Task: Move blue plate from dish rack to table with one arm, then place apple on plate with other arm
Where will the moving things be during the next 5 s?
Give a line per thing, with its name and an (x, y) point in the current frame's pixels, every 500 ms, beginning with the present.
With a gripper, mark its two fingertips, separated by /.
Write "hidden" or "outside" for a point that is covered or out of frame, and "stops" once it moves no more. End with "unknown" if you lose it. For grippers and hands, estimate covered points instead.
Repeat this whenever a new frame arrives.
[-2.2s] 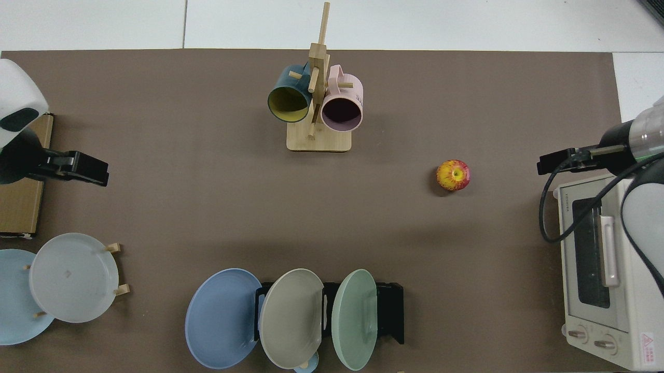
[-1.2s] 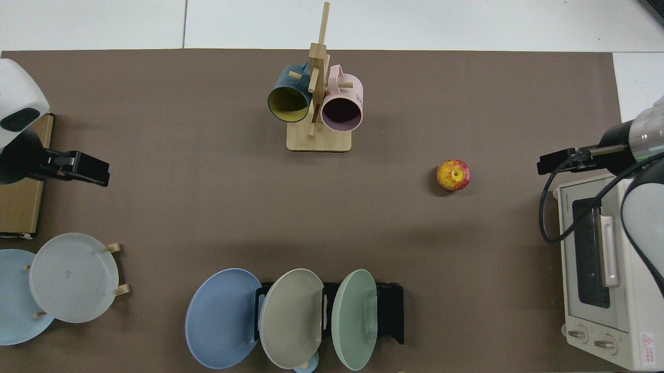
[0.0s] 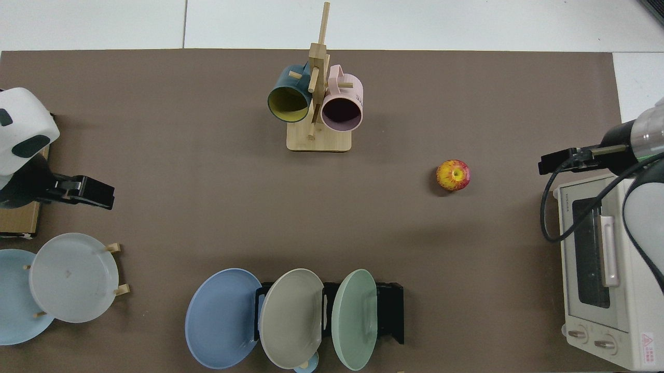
blue plate: (224, 318) (224, 318) (224, 318) (225, 318) (228, 319) (225, 317) (210, 302) (193, 226) (218, 204) (257, 202) (297, 205)
red-yellow apple: (452, 175) (452, 175) (452, 175) (452, 175) (452, 175) (452, 175) (452, 175) (452, 175) (452, 175) (456, 171) (464, 168)
left gripper: (114, 190)/(112, 206) (201, 270)/(199, 283) (228, 299)/(226, 311) (228, 309)/(225, 322) (230, 309)/(227, 322) (227, 308)/(224, 321) (208, 295)/(206, 310) (174, 227)/(174, 236) (196, 207)/(196, 215) (237, 204)/(237, 211) (276, 204)/(276, 211)
right gripper: (541, 159)/(541, 173) (538, 159)/(538, 173) (525, 153)/(526, 168) (487, 146)/(489, 161) (458, 155)/(460, 172) (452, 159)/(455, 180) (450, 160)/(454, 186) (451, 161)/(453, 188) (451, 162)/(453, 189) (455, 158)/(457, 185) (463, 155)/(465, 183)

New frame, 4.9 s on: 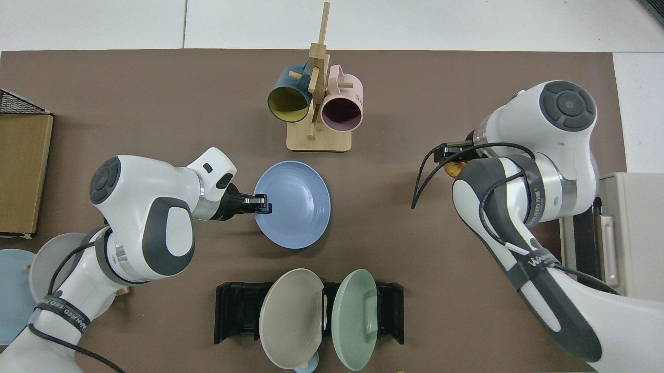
blue plate: (292, 204) (312, 207) stops
red-yellow apple: (461, 167) (474, 174) (457, 179) (419, 193) (358, 223) hidden hidden hidden hidden (312, 230) (312, 230)
left gripper: (272, 204)/(272, 211) (286, 202)/(286, 211) (263, 194)/(263, 206) (191, 187)/(188, 202) (152, 196)/(149, 212) (140, 192)/(138, 209) (144, 188)/(140, 205) (143, 184)/(140, 201) (141, 184)/(138, 200) (136, 177)/(133, 194) (135, 175)/(132, 193)
right gripper: (460, 153)/(462, 181) (473, 159)/(476, 188) (456, 164)/(458, 195) (417, 178)/(421, 209) (357, 207)/(359, 238) (320, 218)/(320, 248) (314, 217)/(314, 246) (312, 216)/(312, 245) (312, 215)/(312, 245) (311, 210)/(311, 242) (312, 204)/(312, 238)

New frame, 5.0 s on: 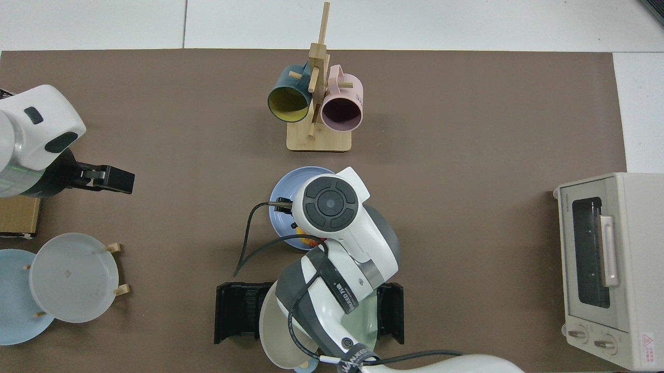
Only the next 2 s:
right gripper: (312, 204)/(312, 237) (349, 171)/(352, 191) (425, 153)/(428, 169) (527, 159)/(528, 174) (539, 159)/(541, 173)

